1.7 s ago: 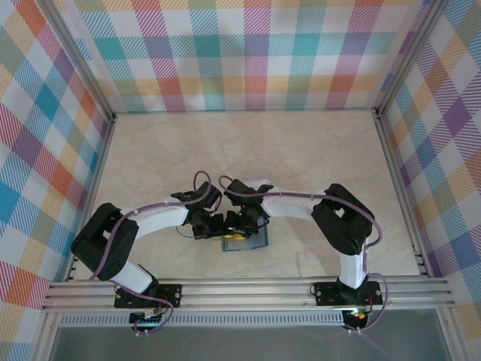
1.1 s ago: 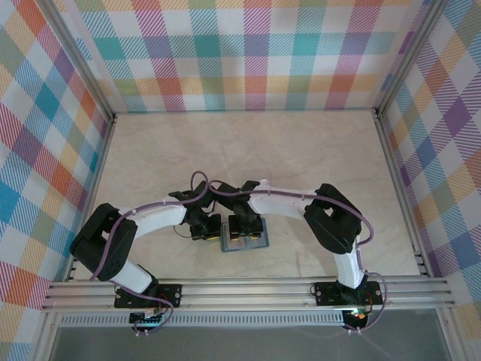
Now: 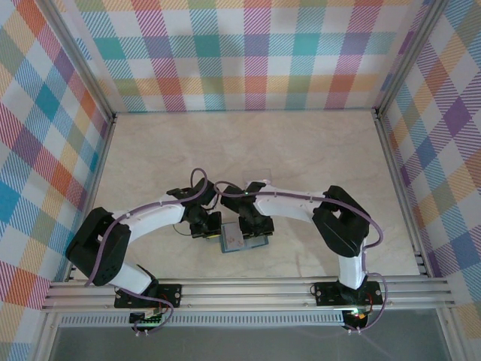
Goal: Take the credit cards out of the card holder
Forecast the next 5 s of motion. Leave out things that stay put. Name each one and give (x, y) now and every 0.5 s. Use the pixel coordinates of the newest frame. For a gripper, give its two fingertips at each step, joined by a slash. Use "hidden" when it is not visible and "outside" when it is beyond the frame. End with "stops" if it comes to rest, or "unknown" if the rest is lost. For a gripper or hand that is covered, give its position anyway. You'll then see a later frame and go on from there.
robot's left gripper: (219, 232)/(220, 232) (223, 231)/(223, 231) (230, 231)/(231, 231) (234, 232)/(234, 232) (234, 234)/(234, 234) (233, 234)/(234, 234) (233, 235)/(233, 235) (233, 235)/(233, 235) (233, 236)/(233, 236) (233, 236)/(233, 236) (226, 236)/(226, 236)
robot's right gripper: (252, 232)/(264, 229) (256, 235)/(263, 233) (256, 240)/(265, 239) (252, 232)/(260, 231) (254, 227)/(263, 227) (243, 227)/(248, 228) (239, 230)/(243, 231) (239, 231)/(244, 232) (241, 230)/(248, 232) (243, 230)/(252, 232) (237, 230)/(245, 231)

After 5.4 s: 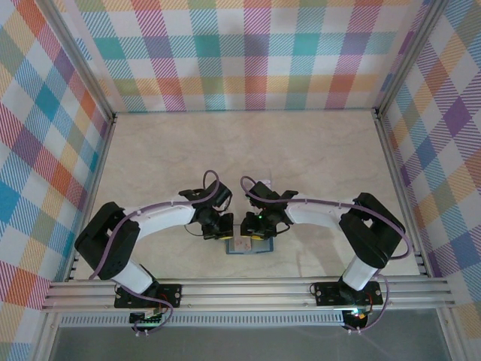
pale pink credit card: (243, 238) (243, 238) (242, 238) (241, 238) (243, 237) (246, 237) (253, 236) (258, 231) (260, 218) (263, 201) (260, 187)
robot's left gripper: (232, 235)/(232, 235) (236, 236)/(237, 236) (236, 236)/(237, 236) (236, 236)/(236, 236) (236, 236)/(236, 236) (236, 236)/(236, 236) (236, 236)/(236, 236) (231, 237)/(231, 237) (228, 231)/(231, 231) (214, 229)/(220, 229) (209, 229)/(216, 229)
robot's right gripper: (244, 231)/(252, 232) (246, 230)/(253, 231) (245, 232)/(250, 232) (244, 230)/(247, 231) (244, 229)/(246, 230) (247, 227)/(249, 228) (255, 228)/(256, 229) (261, 222)/(261, 222) (260, 214)/(260, 214) (270, 198)/(270, 197) (262, 179)/(262, 178)

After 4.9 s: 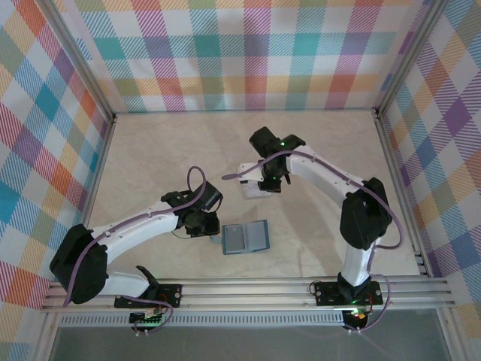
robot's left gripper: (211, 229)/(217, 229) (207, 230)/(214, 230) (207, 230)/(213, 229) (207, 231)/(214, 230) (218, 230)/(222, 230) (228, 231)/(229, 230) (229, 234)/(229, 234) stops
robot's right gripper: (265, 182)/(265, 181) (259, 175)/(259, 174) (260, 183)/(260, 182) (261, 175)/(261, 166) (262, 170)/(267, 164) (257, 205)/(259, 205) (248, 220)/(249, 220) (233, 231)/(234, 231) (231, 233)/(231, 233) (232, 233)/(236, 234) (237, 232)/(247, 232)

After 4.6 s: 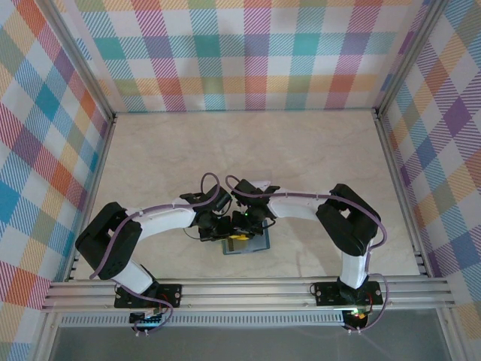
robot's left gripper: (227, 236)/(228, 236) (228, 236)/(228, 236) (227, 237)/(228, 237) (227, 237)/(228, 237) (229, 233)/(229, 233) (235, 231)/(235, 231) (237, 238)/(237, 238) (235, 236)/(235, 236) (255, 241)/(255, 241) stops
robot's right gripper: (233, 233)/(238, 234) (239, 231)/(250, 231) (246, 230)/(259, 229) (258, 230)/(272, 228) (259, 228)/(272, 227) (241, 226)/(247, 226) (259, 226)/(260, 226) (267, 230)/(267, 230) (267, 233)/(267, 233) (264, 233)/(269, 233) (261, 231)/(262, 231)

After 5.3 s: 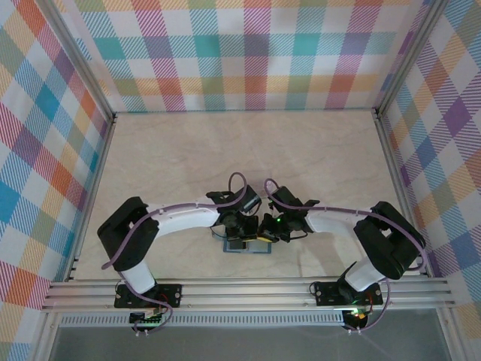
robot's left gripper: (255, 238)/(255, 238) (239, 231)/(239, 231) (233, 233)/(233, 233) (234, 236)/(234, 236) stops
robot's right gripper: (259, 233)/(260, 234) (253, 231)/(256, 232) (244, 228)/(248, 229) (239, 229)/(244, 230) (242, 231)/(246, 232) (245, 231)/(250, 232) (244, 232)/(248, 233) (241, 232)/(245, 233) (244, 233)/(244, 233) (252, 233)/(252, 233) (245, 232)/(251, 232)

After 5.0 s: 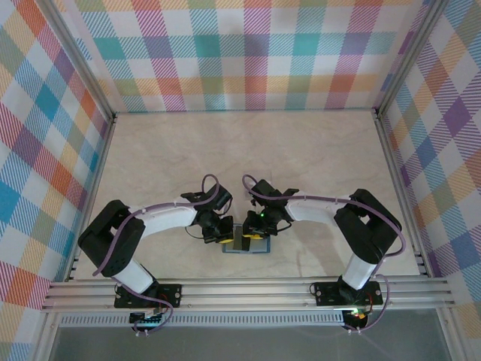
black credit card: (241, 238) (241, 238) (241, 238) (241, 238) (240, 237) (246, 236) (251, 233) (253, 218) (257, 197) (257, 173) (256, 170)
robot's left gripper: (232, 238)/(232, 238) (232, 238)/(232, 238) (231, 239)/(233, 239) (231, 239)/(233, 239) (231, 239)/(233, 239) (231, 239)/(233, 239) (229, 238)/(231, 238) (220, 231)/(223, 230) (211, 230)/(215, 229) (207, 231)/(211, 230) (206, 232)/(210, 231)
robot's right gripper: (245, 232)/(251, 232) (245, 231)/(251, 232) (247, 233)/(253, 234) (244, 234)/(250, 235) (244, 232)/(245, 232) (253, 230)/(254, 230) (255, 227)/(256, 227) (256, 211)/(256, 211) (261, 188)/(261, 187) (263, 164)/(263, 163) (260, 164)/(260, 163)

